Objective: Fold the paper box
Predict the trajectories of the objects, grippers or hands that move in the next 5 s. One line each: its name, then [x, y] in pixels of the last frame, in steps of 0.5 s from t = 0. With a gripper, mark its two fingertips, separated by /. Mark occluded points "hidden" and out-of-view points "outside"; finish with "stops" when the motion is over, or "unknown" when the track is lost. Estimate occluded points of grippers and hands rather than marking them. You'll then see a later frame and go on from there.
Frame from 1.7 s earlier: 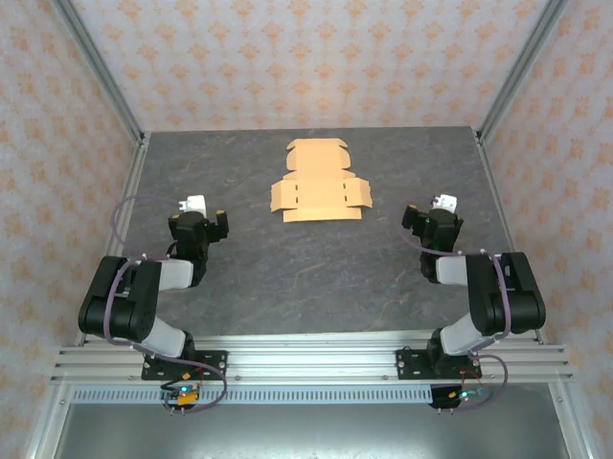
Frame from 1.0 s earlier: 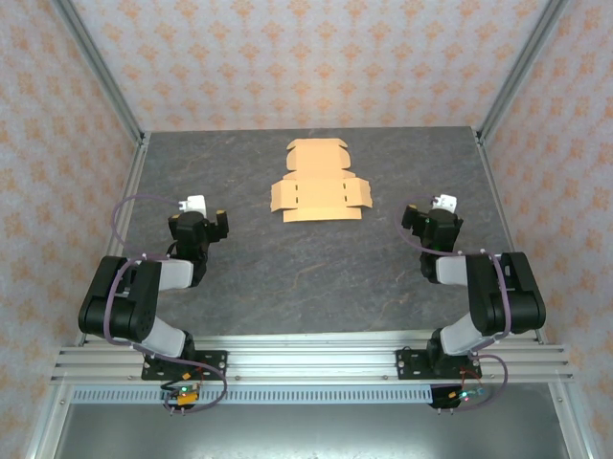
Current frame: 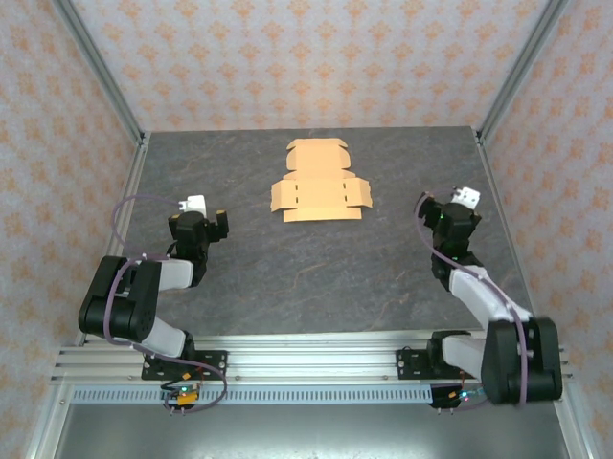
orange paper box: [320, 184] [320, 184] [319, 182] [318, 179] [316, 176] [321, 172] [334, 165] [328, 202] [330, 213] [332, 218] [329, 213]
robot's left gripper: [184, 216]/[217, 213] [165, 192]/[200, 178] [192, 240]/[221, 222] [196, 243]/[225, 226] [197, 244]/[227, 228] [197, 239]/[227, 224] [204, 232]/[232, 217] [202, 232]/[229, 214] [222, 242]/[250, 227] [249, 248]/[277, 237] [246, 247]/[275, 236]
robot's right gripper: [431, 196]/[463, 209] [425, 192]/[450, 213] [372, 194]/[380, 220] [365, 184]/[365, 206] [362, 183]/[360, 194] [359, 185]/[359, 186] [367, 155]/[368, 155] [299, 211]/[308, 204] [334, 228]/[361, 236] [358, 246]/[368, 264] [346, 244]/[349, 250]

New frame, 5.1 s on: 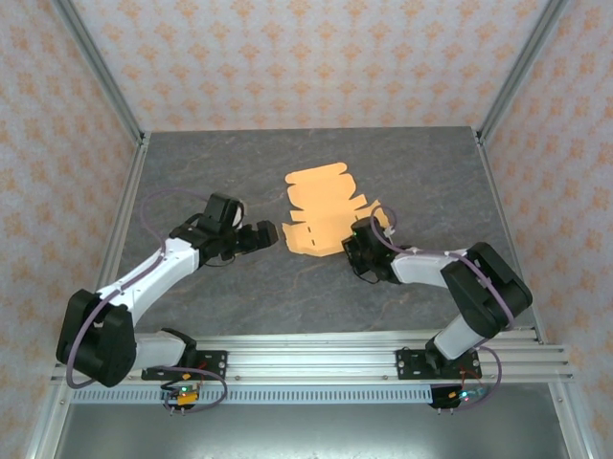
orange paper box: [329, 212] [315, 196] [320, 246] [325, 249] [329, 260] [327, 263] [332, 259] [339, 253] [332, 240] [325, 236] [321, 233]
robot's left gripper: [244, 247]/[273, 236] [235, 218]/[266, 212] [225, 212]/[259, 213] [251, 228]/[281, 226] [266, 229]/[281, 228] [276, 232]/[282, 233] [287, 229]/[288, 229] [294, 224]/[294, 224] [284, 218]/[284, 218] [276, 221]/[276, 221] [272, 221]/[272, 221]
robot's right gripper: [346, 244]/[348, 248] [347, 209]/[348, 209] [347, 209]/[348, 209] [332, 204]/[332, 204] [326, 214]/[326, 213] [325, 216]/[325, 214] [330, 221]/[334, 204] [347, 215]/[355, 195] [363, 158]/[391, 171] [330, 175]/[331, 203] [318, 175]/[316, 187]

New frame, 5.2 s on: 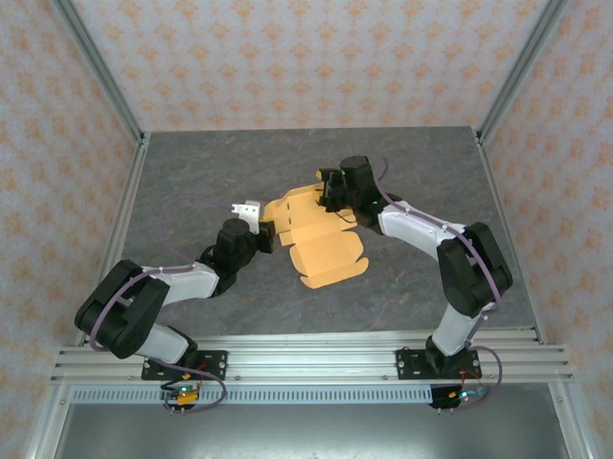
orange paper box: [319, 232] [318, 231] [324, 226] [332, 225] [336, 224] [334, 225] [333, 226] [333, 227] [335, 227] [338, 230] [339, 232]
robot's left gripper: [271, 220]/[272, 221] [268, 221]/[273, 222] [250, 216]/[271, 219] [244, 232]/[264, 232] [270, 227]/[286, 230] [285, 228]/[299, 232] [286, 229]/[301, 234] [271, 226]/[288, 236] [274, 231]/[290, 243] [289, 234]/[301, 247] [284, 248]/[297, 262]
robot's right gripper: [318, 176]/[317, 190] [318, 186]/[318, 190] [323, 187]/[323, 187] [327, 195]/[327, 196] [326, 195]/[326, 195] [326, 195]/[326, 196] [327, 196]/[327, 197] [326, 198]/[326, 198] [325, 199]/[325, 199] [326, 200]/[326, 201] [325, 205]/[325, 205]

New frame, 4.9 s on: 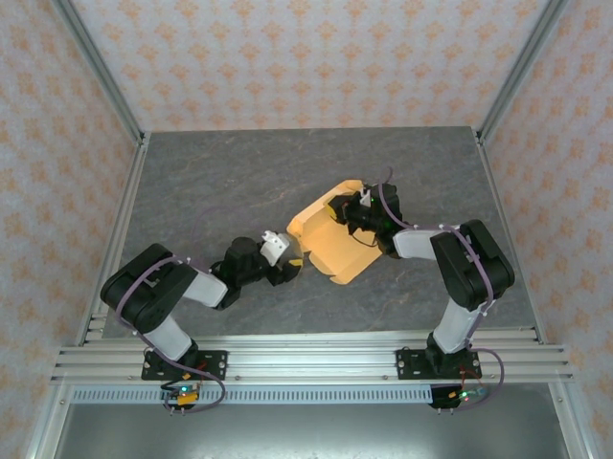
orange paper box: [339, 231] [340, 232] [345, 237] [344, 242] [343, 247] [340, 250] [335, 251] [330, 255] [322, 257] [322, 266] [321, 275]
robot's left gripper: [289, 246]/[301, 261] [278, 238]/[292, 249] [293, 234]/[305, 244] [303, 237]/[313, 242] [302, 229]/[312, 233] [306, 224]/[315, 228] [306, 222]/[313, 224] [306, 220]/[308, 221] [306, 220]/[307, 221] [316, 229]/[317, 230] [322, 234]/[323, 235]
robot's right gripper: [326, 203]/[326, 204] [325, 205]/[325, 205] [330, 209]/[330, 209] [336, 217]/[336, 217] [342, 222]/[342, 222] [341, 226]/[341, 226] [340, 225]/[340, 226] [332, 227]/[334, 235] [346, 240]/[353, 254] [341, 211]/[360, 220] [322, 230]/[335, 234]

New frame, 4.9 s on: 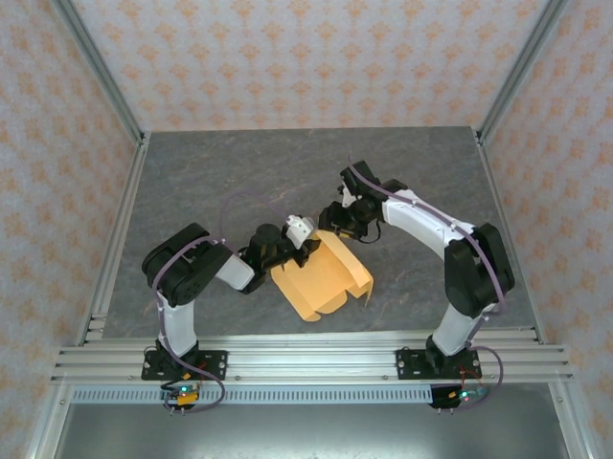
orange paper box: [321, 274] [321, 275] [322, 275] [319, 276] [315, 277] [315, 280] [313, 281] stops
robot's left gripper: [321, 234]/[322, 235] [320, 237]/[323, 241] [319, 242]/[320, 243] [320, 240]/[322, 242] [315, 242]/[322, 247] [301, 240]/[312, 250] [271, 224]/[293, 237] [227, 217]/[253, 216] [215, 222]/[241, 220] [209, 222]/[235, 219] [206, 225]/[232, 220]
robot's right gripper: [322, 229]/[337, 233] [320, 231]/[330, 235] [320, 231]/[330, 235] [323, 229]/[331, 233] [319, 232]/[328, 236] [321, 235]/[333, 239] [314, 225]/[340, 227] [298, 237]/[328, 233] [299, 244]/[328, 236] [305, 251]/[324, 243] [310, 252]/[322, 246]

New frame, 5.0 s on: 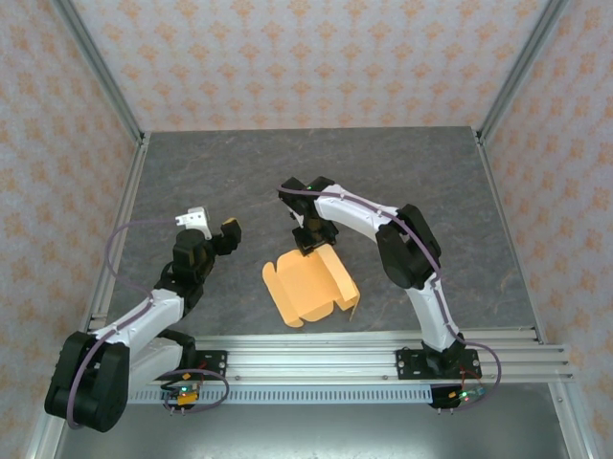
orange paper box: [310, 282] [315, 287] [321, 287] [323, 287] [320, 287] [329, 298] [341, 305] [344, 306] [344, 304] [334, 282] [326, 271]
robot's left gripper: [206, 225]/[232, 220] [203, 226]/[229, 221] [201, 228]/[227, 223] [201, 228]/[227, 223] [208, 225]/[233, 222] [255, 230]/[276, 241] [287, 244]/[301, 264] [294, 246]/[307, 267] [287, 238]/[302, 258] [278, 232]/[295, 250] [278, 236]/[295, 254]
robot's right gripper: [310, 252]/[322, 246] [309, 257]/[320, 249] [310, 259]/[325, 246] [308, 252]/[329, 237] [314, 254]/[327, 245] [325, 267]/[334, 254] [331, 274]/[337, 252] [347, 271]/[357, 249] [345, 279]/[352, 262] [333, 255]/[337, 242] [321, 244]/[328, 221]

